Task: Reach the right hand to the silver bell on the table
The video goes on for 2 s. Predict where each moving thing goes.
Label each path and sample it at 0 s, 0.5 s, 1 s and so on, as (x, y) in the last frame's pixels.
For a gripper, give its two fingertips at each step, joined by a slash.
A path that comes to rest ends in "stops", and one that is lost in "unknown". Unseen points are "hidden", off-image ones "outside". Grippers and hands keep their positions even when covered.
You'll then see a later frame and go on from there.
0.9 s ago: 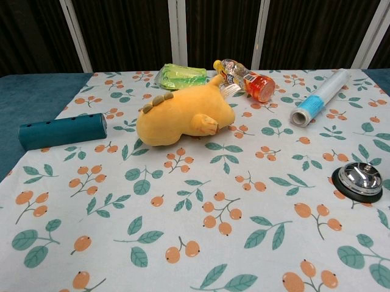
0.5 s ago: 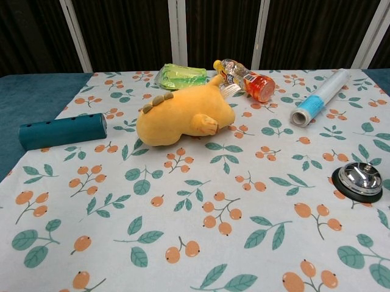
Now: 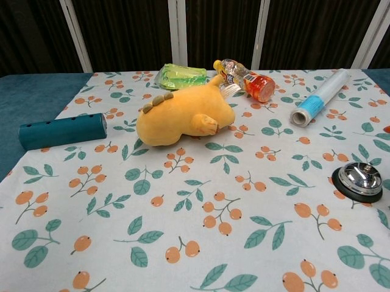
orange robot gripper: (383, 129)/(389, 126) (363, 143)/(370, 137) (361, 162)/(368, 159) outside outside

